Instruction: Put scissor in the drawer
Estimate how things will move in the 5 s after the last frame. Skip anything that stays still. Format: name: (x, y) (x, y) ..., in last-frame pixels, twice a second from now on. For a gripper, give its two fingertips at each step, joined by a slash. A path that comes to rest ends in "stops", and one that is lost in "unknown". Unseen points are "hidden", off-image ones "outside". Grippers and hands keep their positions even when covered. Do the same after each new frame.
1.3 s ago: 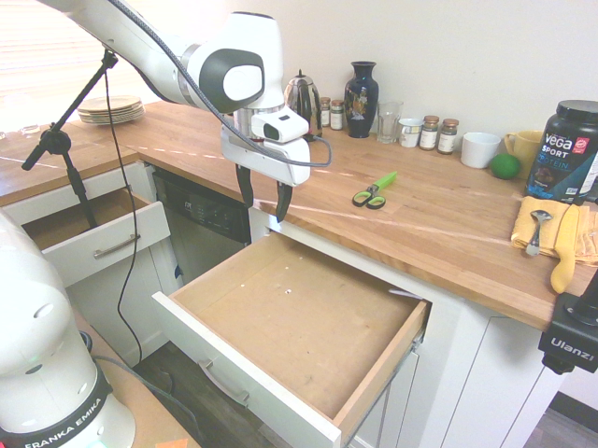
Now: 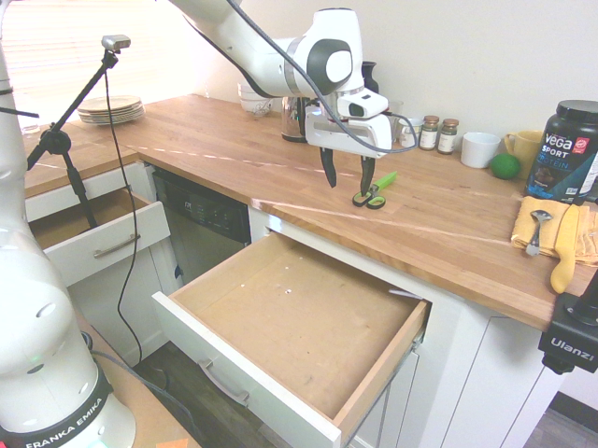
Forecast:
green and black scissors: (374, 192) (374, 192) (374, 192) (374, 192) (374, 192) (372, 190) (372, 192) (370, 181) (369, 164) (345, 163) (321, 162)
gripper: (364, 192)/(337, 184) (376, 186)/(349, 179) (383, 185)/(356, 177) (387, 189)/(361, 181) (385, 191)/(364, 184) (379, 190)/(366, 185) (374, 188)/(372, 187) (373, 177)/(371, 176) (372, 161)/(370, 161) (356, 141)/(354, 141) (328, 160)/(326, 160)

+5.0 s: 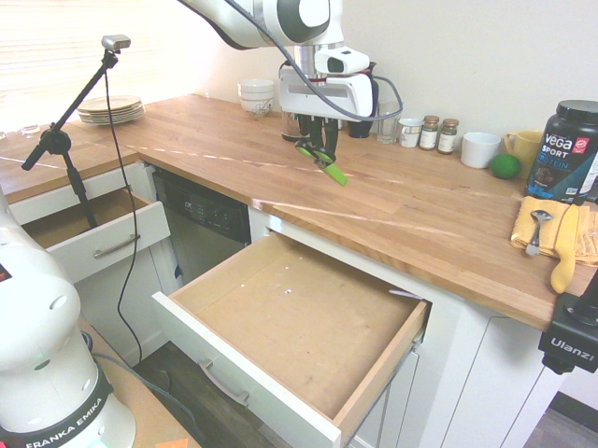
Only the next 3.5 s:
green and black scissors: (321, 162) (292, 192) (282, 253) (289, 289) (290, 309) (288, 315) (290, 319) (297, 332)
gripper: (328, 160)/(326, 160) (297, 187)/(295, 186) (289, 248)/(287, 247) (299, 279)/(297, 278) (296, 299)/(294, 298) (294, 304)/(292, 302) (296, 301)/(294, 300) (307, 299)/(297, 293)

